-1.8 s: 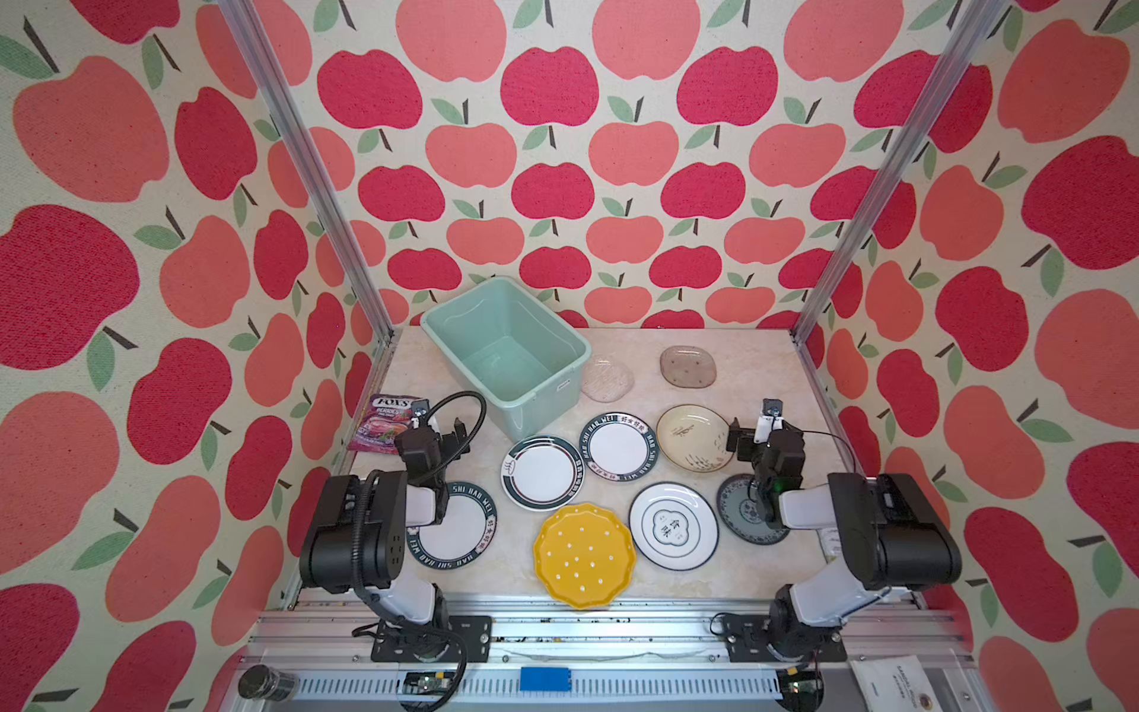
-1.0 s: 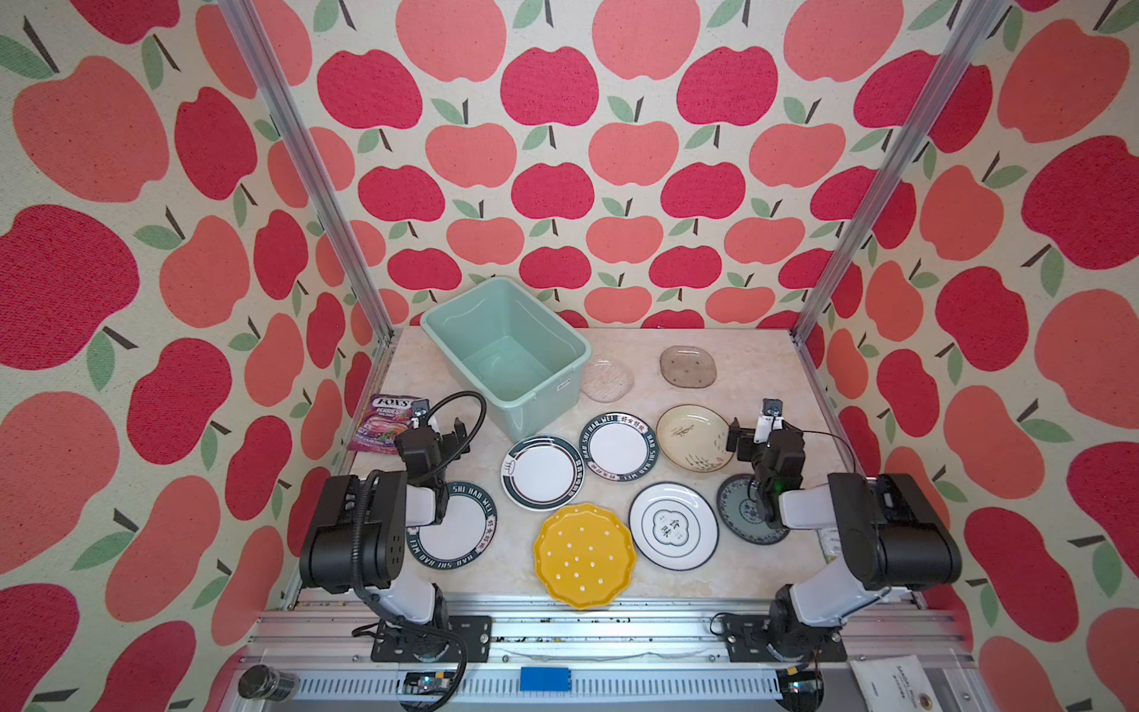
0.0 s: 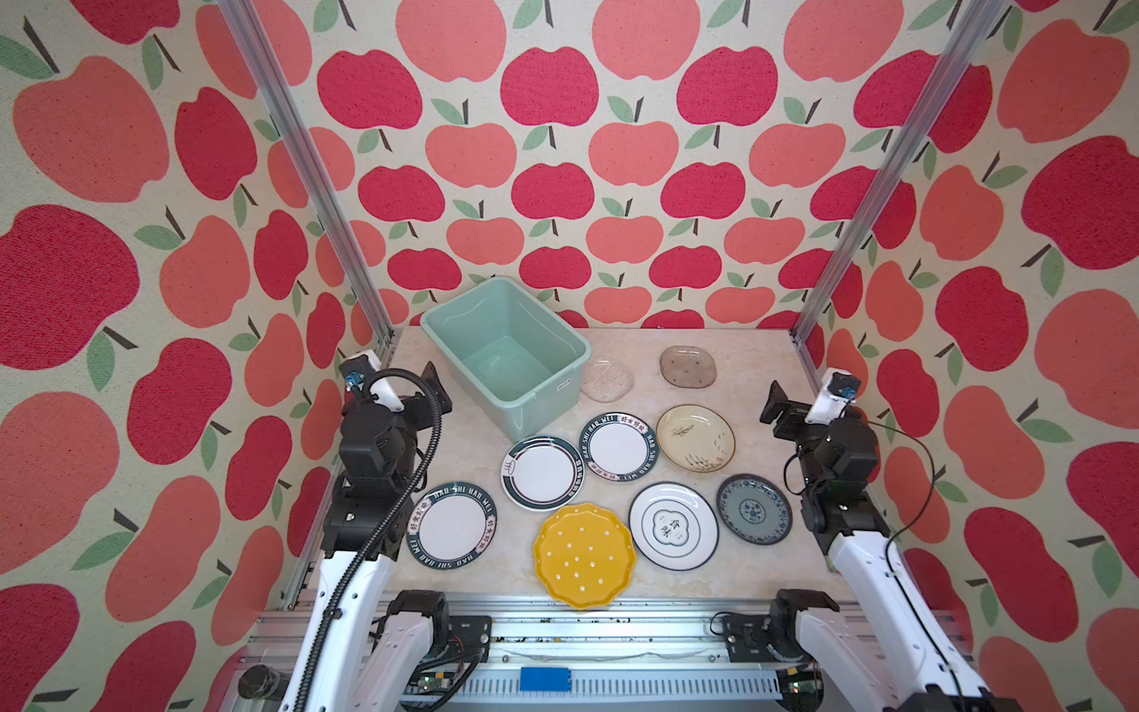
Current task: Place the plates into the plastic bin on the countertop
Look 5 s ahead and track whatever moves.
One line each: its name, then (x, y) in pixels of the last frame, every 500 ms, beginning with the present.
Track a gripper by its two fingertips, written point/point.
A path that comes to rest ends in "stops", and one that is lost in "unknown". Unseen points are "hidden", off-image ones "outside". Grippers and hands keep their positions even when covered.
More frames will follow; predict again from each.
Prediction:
robot's left gripper: (375, 384)/(429, 366) (436, 459)/(465, 430) (491, 526)/(528, 507) (510, 548)/(549, 532) (520, 552)/(555, 539) (519, 558)/(553, 545) (518, 561)/(550, 549) (519, 571)/(537, 564) (528, 566)/(530, 564) stops
robot's right gripper: (776, 382)/(827, 394) (721, 400)/(754, 410) (629, 489)/(656, 479) (593, 511)/(615, 496) (592, 521)/(608, 510) (598, 521)/(605, 516) stops

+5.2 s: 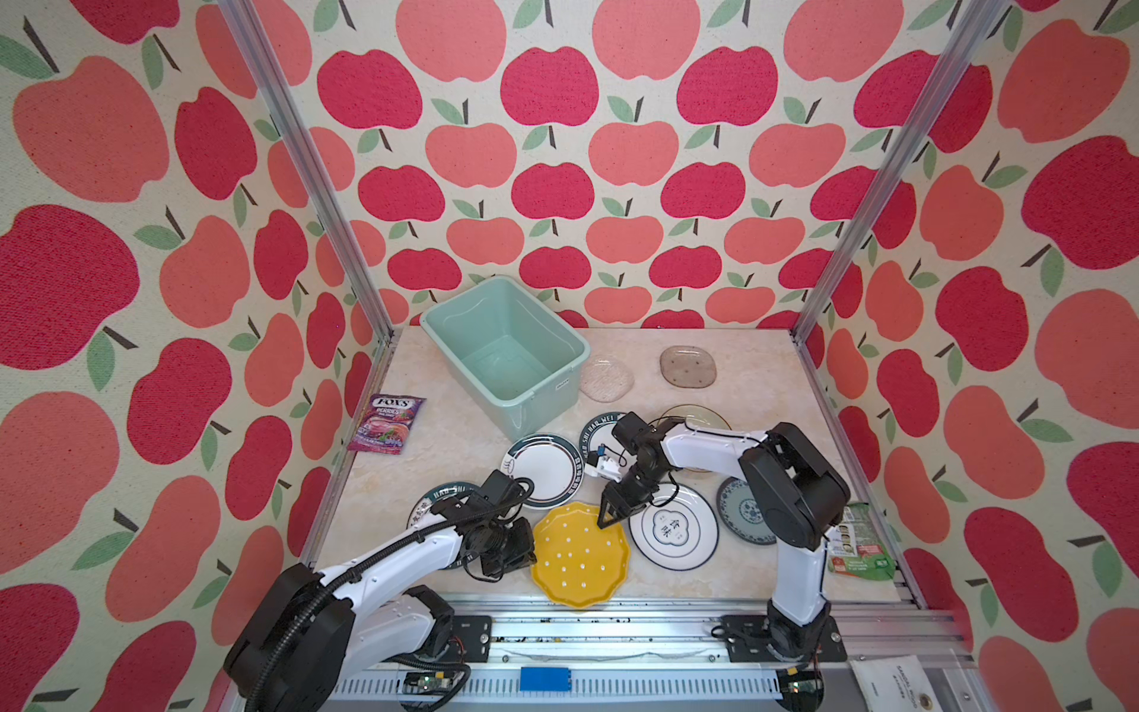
yellow dotted plate: (578, 554) (578, 552) (579, 549) (582, 544) (584, 542) (582, 538) (582, 538) (582, 538) (587, 524) (599, 492) (605, 442)
robot's left gripper: (532, 563)/(535, 561) (532, 561)/(535, 560) (532, 556)/(535, 555) (537, 552)/(539, 550) (538, 549)/(540, 548) (538, 546)/(540, 545) (538, 545)/(541, 544) (538, 544)/(541, 543) (537, 523)/(551, 517) (524, 484)/(548, 472) (540, 434)/(564, 420)
robot's right gripper: (599, 527)/(607, 524) (599, 523)/(607, 521) (598, 518)/(607, 517) (601, 514)/(610, 513) (601, 511)/(610, 512) (598, 504)/(606, 505) (597, 502)/(604, 504) (599, 503)/(604, 504) (604, 499)/(609, 499) (622, 474)/(626, 475) (641, 416)/(644, 418)

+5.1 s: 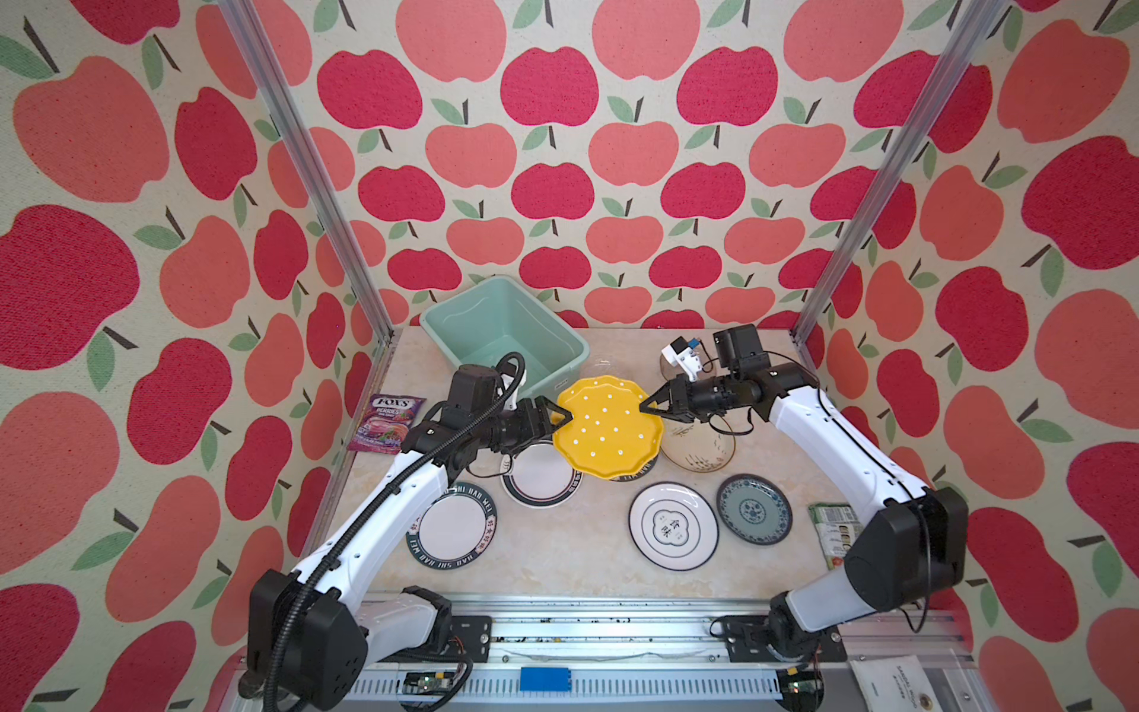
yellow dotted plate: (607, 427) (605, 406) (606, 394) (608, 382) (607, 368) (600, 351) (592, 327) (568, 324) (555, 325) (545, 319) (539, 318)
robot's left gripper: (549, 429)/(571, 416) (571, 408)/(576, 404) (568, 400)/(573, 395) (572, 379)/(576, 374) (574, 373)/(578, 368) (550, 360)/(565, 344) (458, 371)/(474, 350) (471, 359)/(489, 332) (510, 366)/(524, 334) (534, 365)/(543, 334) (536, 353)/(541, 330)
robot's right gripper: (641, 407)/(644, 409) (640, 390)/(643, 393) (633, 379)/(638, 387) (633, 363)/(634, 371) (632, 365)/(632, 369) (627, 345)/(629, 351) (622, 318)/(626, 324) (589, 316)/(595, 322) (578, 320)/(583, 327) (567, 314)/(571, 321) (561, 315)/(564, 322)

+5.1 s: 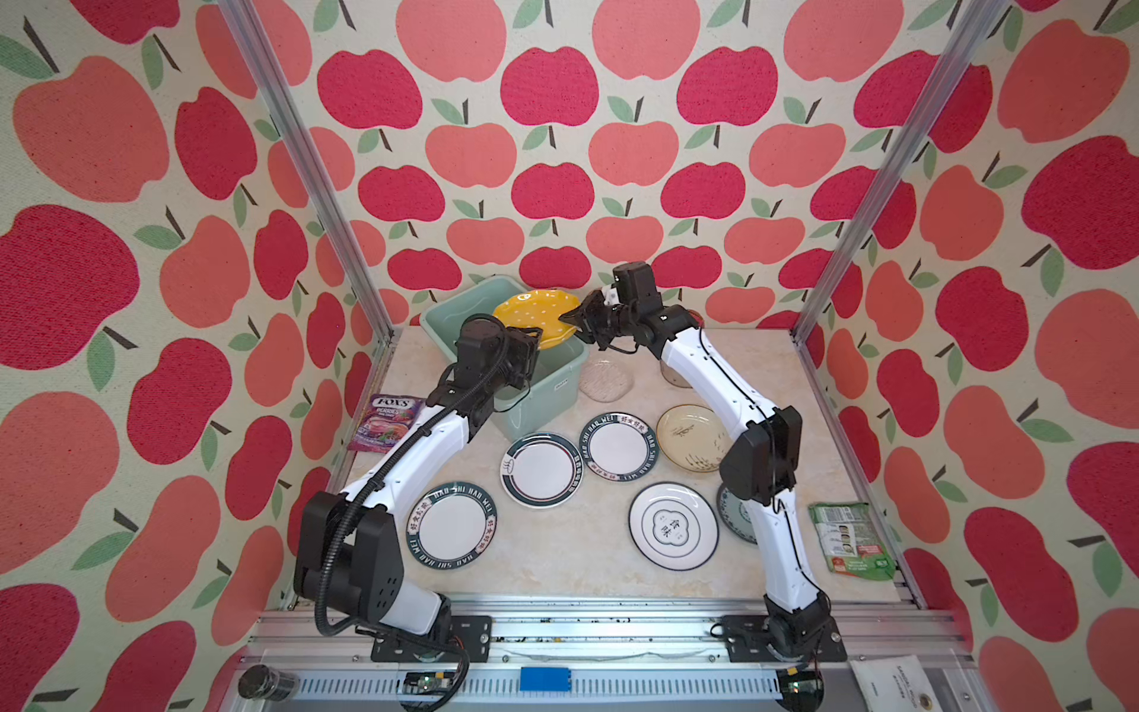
yellow dotted plate: (537, 319) (532, 314) (529, 315) (516, 322) (507, 327) (500, 331) (493, 337) (492, 339) (500, 336) (507, 333) (498, 346)
robot's left gripper: (536, 349)/(540, 329) (535, 339)/(535, 326) (528, 340)/(529, 330) (511, 346)/(513, 337) (500, 354)/(501, 345) (501, 352)/(502, 343) (499, 356)/(501, 347) (476, 364)/(478, 354) (464, 362)/(467, 353) (505, 351)/(507, 342) (506, 363)/(508, 354)
robot's right gripper: (560, 316)/(564, 323) (558, 312)/(561, 319) (552, 313)/(558, 326) (548, 309)/(561, 331) (566, 301)/(582, 323) (580, 311)/(597, 330) (598, 309)/(616, 327) (600, 321)/(617, 338) (602, 323)/(619, 341) (605, 323)/(621, 341) (612, 327)/(629, 346)

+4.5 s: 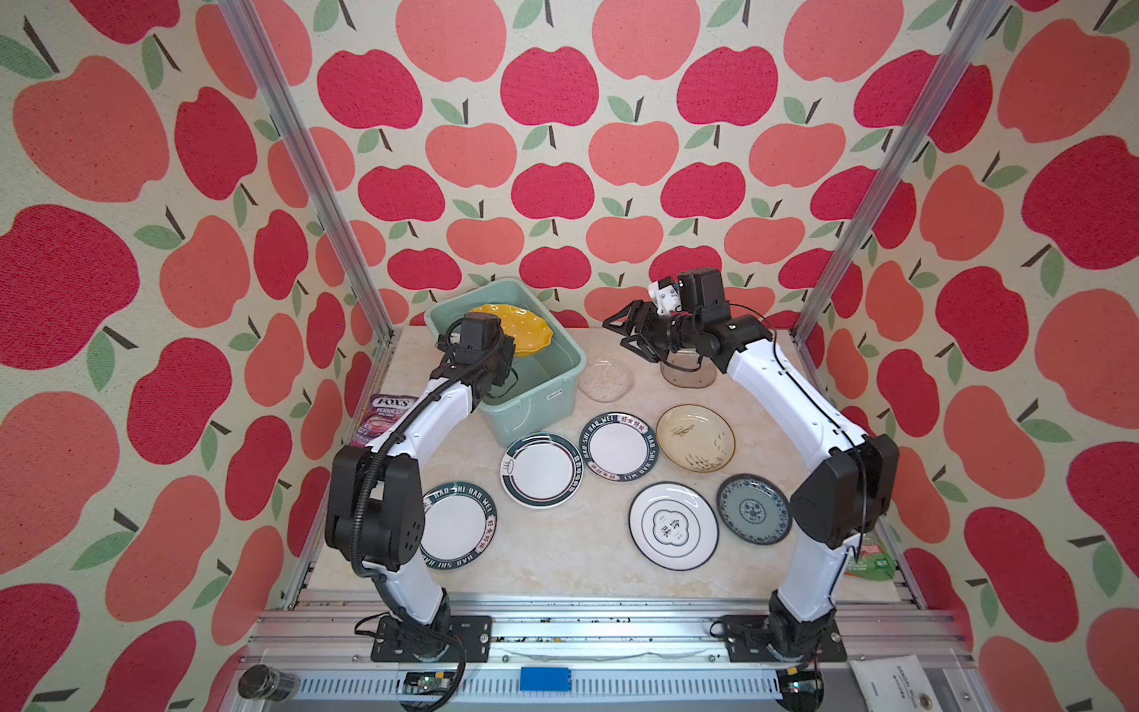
yellow dotted plate: (507, 333) (498, 346) (484, 359) (473, 370) (471, 372) stops
green plastic bin: (507, 358) (499, 359) (483, 365) (468, 372) stops
robot's left gripper: (505, 351)/(507, 342) (506, 363)/(508, 354) (481, 379)/(483, 371) (467, 379)/(470, 370) (470, 383)/(473, 375) (473, 389)/(475, 380) (474, 388)/(475, 379) (477, 404)/(480, 384) (475, 407)/(480, 381) (474, 397)/(483, 360) (461, 361)/(477, 320)
robot's right gripper: (605, 323)/(621, 341) (612, 327)/(629, 346) (616, 325)/(632, 343) (617, 323)/(633, 342) (617, 328)/(633, 347) (617, 332)/(633, 351) (621, 331)/(637, 351) (624, 332)/(640, 352) (629, 331)/(644, 351) (632, 329)/(646, 350) (645, 339)/(663, 354)

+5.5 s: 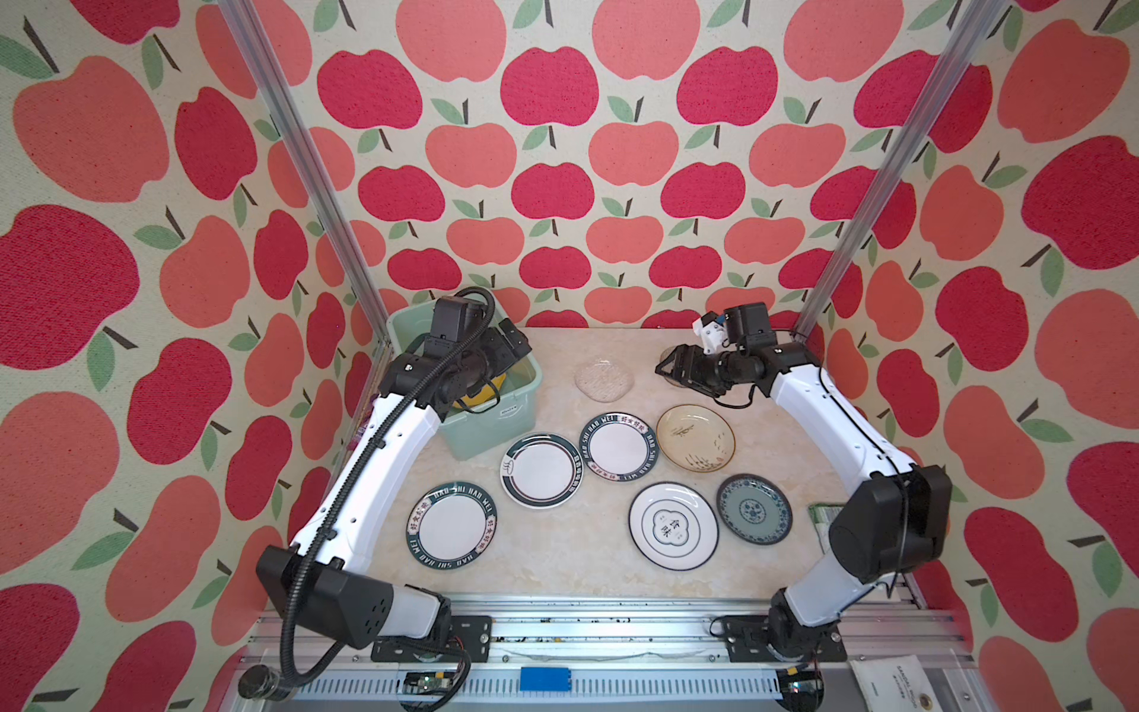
white plate with green and red rim: (541, 472) (541, 472) (541, 472) (541, 472) (541, 472) (541, 472) (541, 471) (547, 456) (563, 423) (569, 401) (555, 395)
robot's left gripper: (486, 368)/(523, 338) (432, 425)/(480, 398) (443, 456)/(488, 431) (423, 450)/(465, 424) (456, 475)/(489, 448) (463, 482)/(496, 455) (462, 479)/(496, 453) (459, 478)/(493, 451) (483, 476)/(514, 453) (513, 468)/(540, 446) (521, 445)/(536, 427)
robot's right gripper: (657, 370)/(681, 381) (648, 399)/(671, 410) (602, 444)/(626, 458) (591, 456)/(614, 471) (581, 466)/(601, 481) (567, 478)/(580, 489) (568, 487)/(570, 488) (578, 473)/(579, 474) (607, 440)/(608, 441) (604, 424)/(605, 425) (589, 422)/(590, 423)

